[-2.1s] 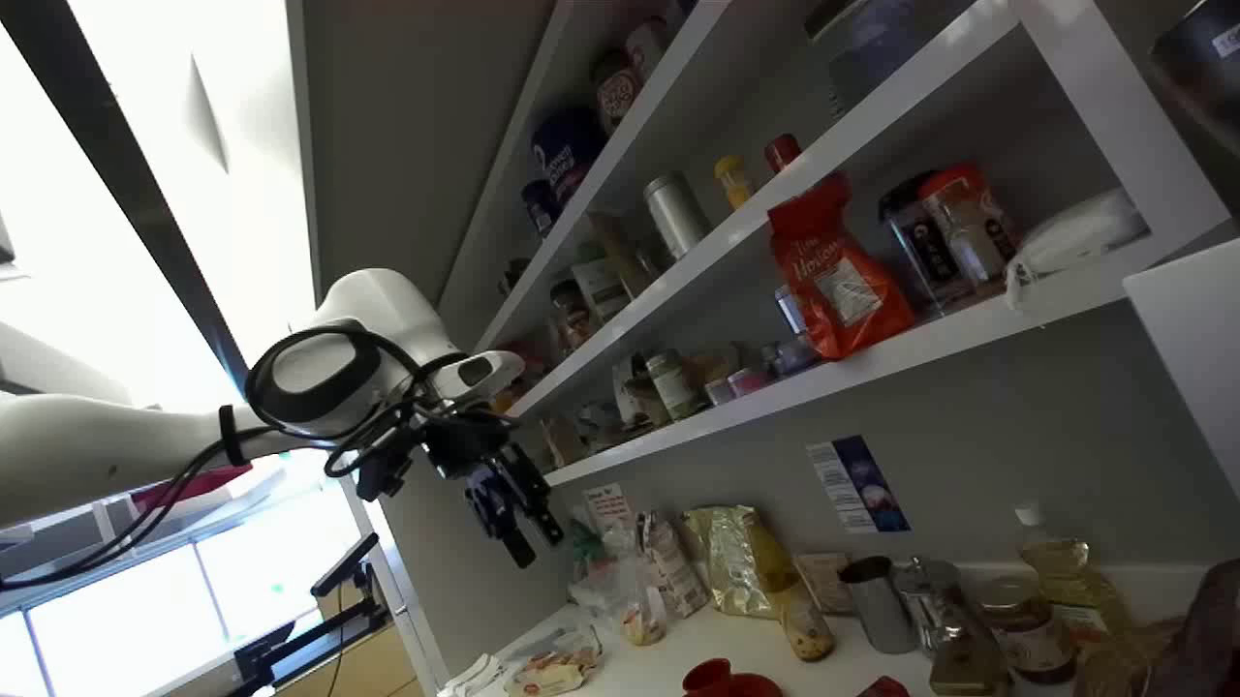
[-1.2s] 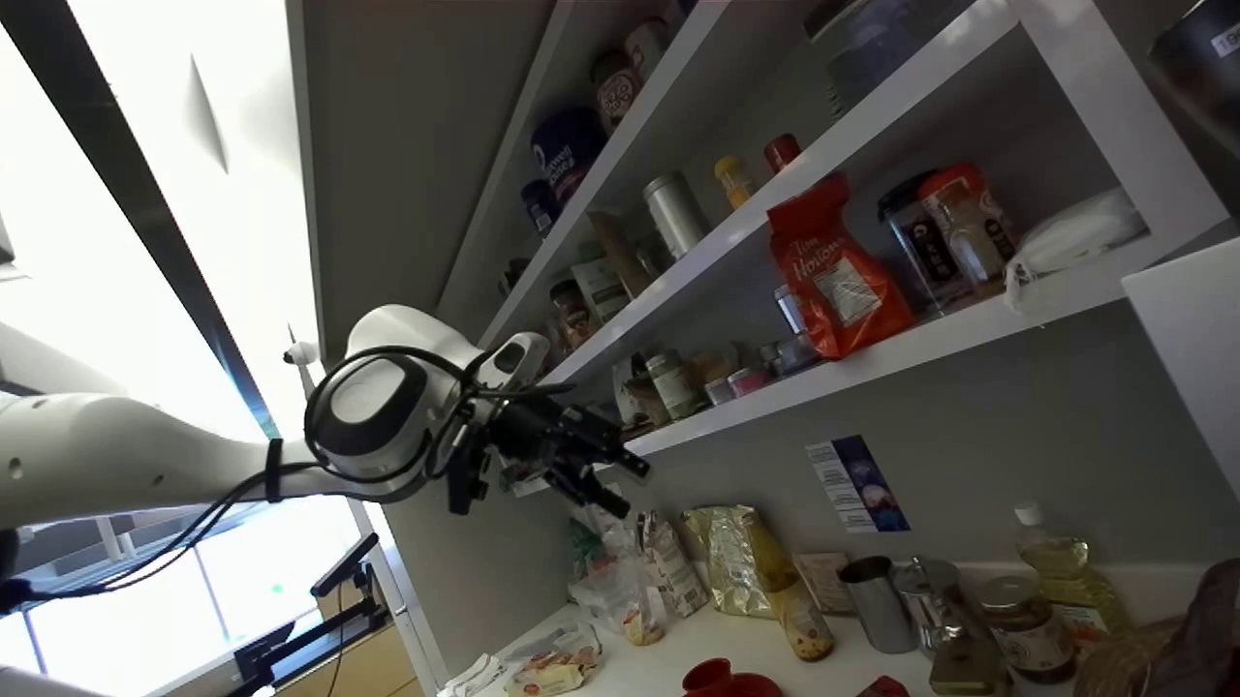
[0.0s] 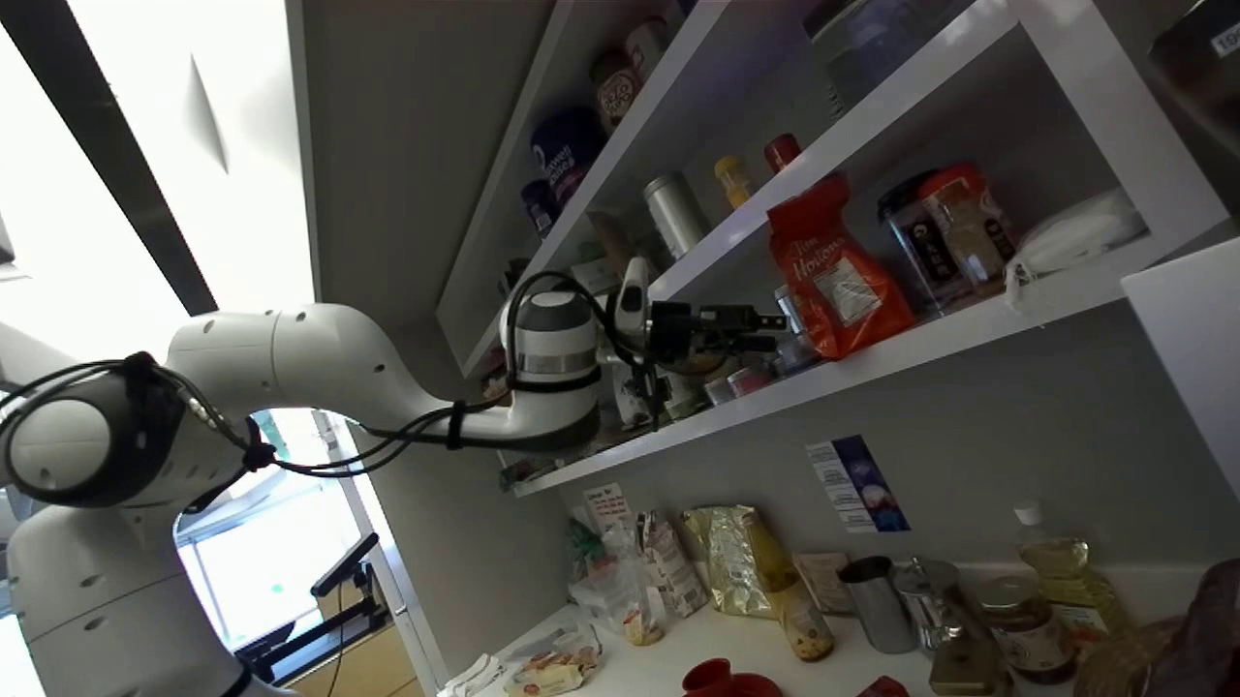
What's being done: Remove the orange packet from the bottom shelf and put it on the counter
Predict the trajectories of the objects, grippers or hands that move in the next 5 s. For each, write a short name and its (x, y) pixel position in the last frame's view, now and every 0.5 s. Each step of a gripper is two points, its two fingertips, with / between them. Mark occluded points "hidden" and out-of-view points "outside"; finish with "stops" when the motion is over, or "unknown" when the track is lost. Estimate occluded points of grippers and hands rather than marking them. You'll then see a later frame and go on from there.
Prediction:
gripper: (791, 323)/(776, 343) (799, 306)/(788, 327) (796, 305)/(781, 325) (789, 270)/(773, 298) (791, 272)/(774, 304) (808, 269)/(787, 304) (818, 251)/(797, 288) (835, 274)/(813, 305) (841, 300)/(832, 311) (837, 305)/(837, 306) (809, 316)/(809, 317)

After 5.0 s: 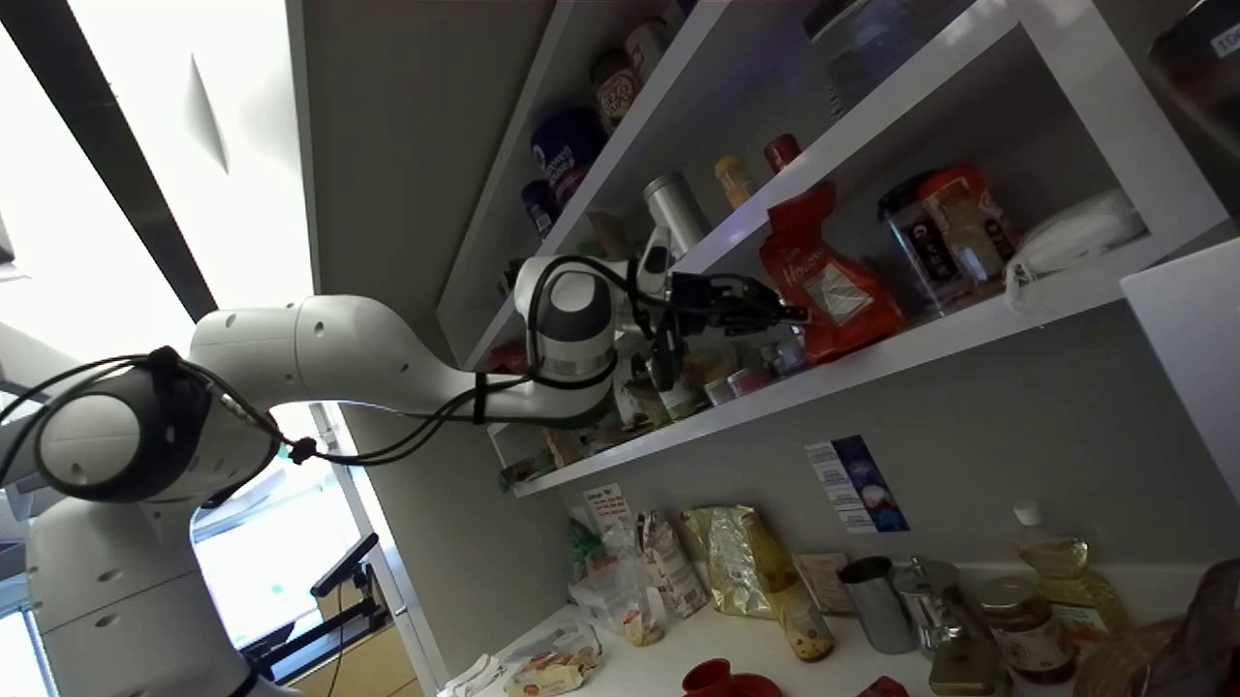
orange packet: (825, 281) (751, 308) (697, 370) (650, 443) (604, 501) (573, 556) (564, 591) (568, 612) (572, 632) (585, 650) (625, 658)
gripper: (809, 316)/(809, 317) (737, 338)/(736, 339) (683, 407)/(683, 407) (636, 469)/(635, 470) (588, 522)/(587, 522) (557, 575)/(557, 575) (550, 610)/(549, 610) (546, 628)/(545, 629) (544, 650)/(543, 650) (567, 681)/(566, 681) (613, 689)/(612, 689)

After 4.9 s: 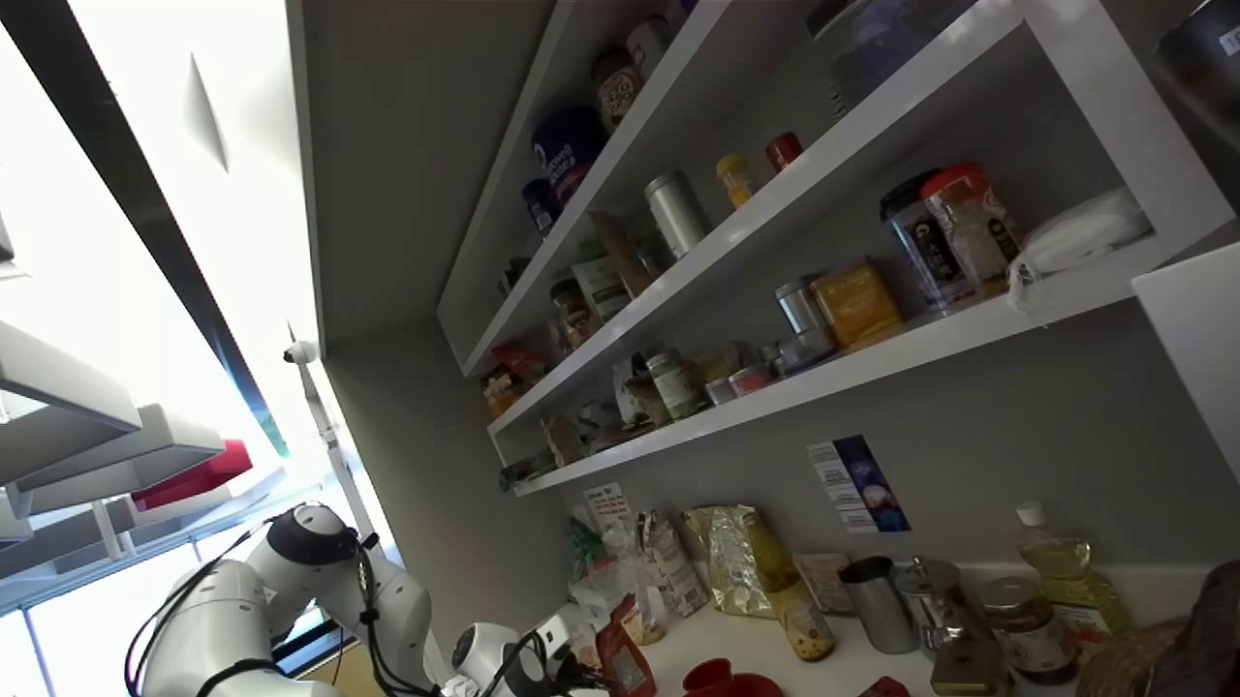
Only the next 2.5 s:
gripper: (609, 688)/(608, 688) (623, 686)/(615, 686) (623, 642)/(597, 648) (597, 653)/(560, 666) outside (654, 683)/(615, 692)

